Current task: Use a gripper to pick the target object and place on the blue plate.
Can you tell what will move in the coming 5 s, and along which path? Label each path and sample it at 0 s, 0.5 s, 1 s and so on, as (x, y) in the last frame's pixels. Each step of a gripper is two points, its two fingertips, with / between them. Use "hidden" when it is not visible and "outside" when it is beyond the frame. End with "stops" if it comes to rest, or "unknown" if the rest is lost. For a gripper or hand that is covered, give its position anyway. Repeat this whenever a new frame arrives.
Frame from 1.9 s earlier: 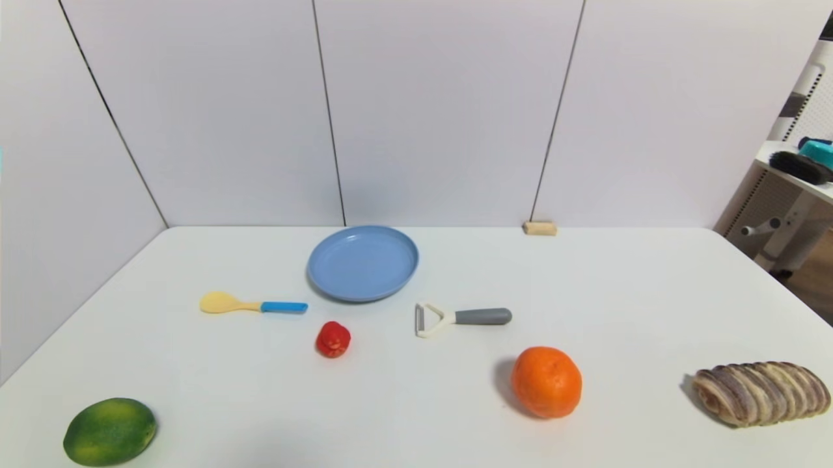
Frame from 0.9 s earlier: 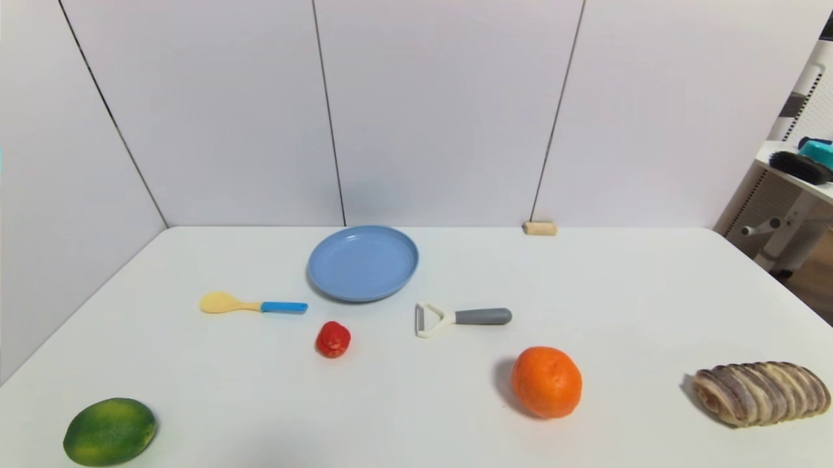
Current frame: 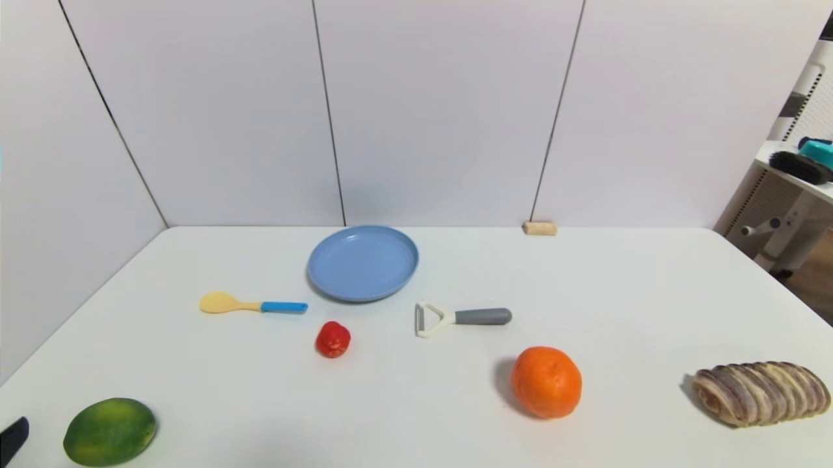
green lime: (111, 432) (111, 432) (111, 432) (111, 432) (111, 432) (111, 432) (111, 432) (113, 430) (122, 403) (190, 301) (289, 242)
robot's left gripper: outside/(16, 421) outside/(53, 337) (65, 301)/(94, 385) (105, 337)/(83, 435) (113, 360)/(66, 454) (130, 377)/(87, 467) (138, 392)/outside (138, 404)/(108, 467) (143, 400)/(119, 454) (202, 284)/(193, 330) (296, 222)/(300, 258)

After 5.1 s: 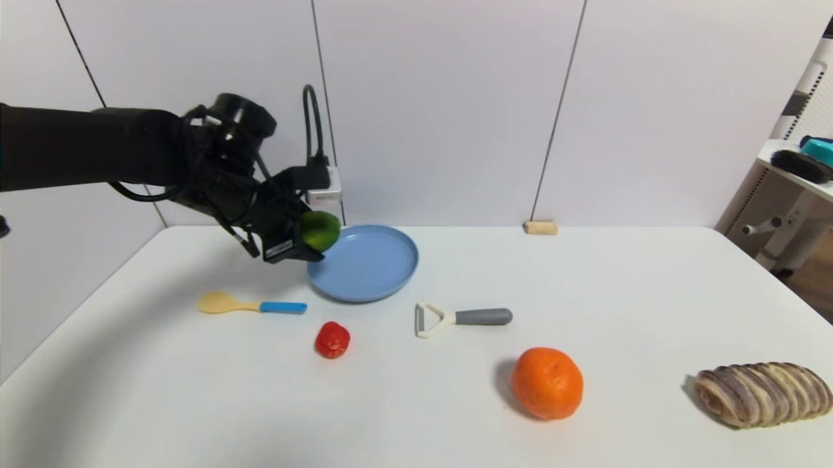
green lime: (316, 231) (361, 244) (372, 253) stops
robot's left gripper: (317, 221)/(322, 254) (365, 233)/(373, 262) (373, 244)/(381, 272) (373, 235)/(383, 273) (347, 218)/(359, 268) (236, 236)/(253, 314) (96, 281)/(158, 360) outside/(78, 458) outside outside outside

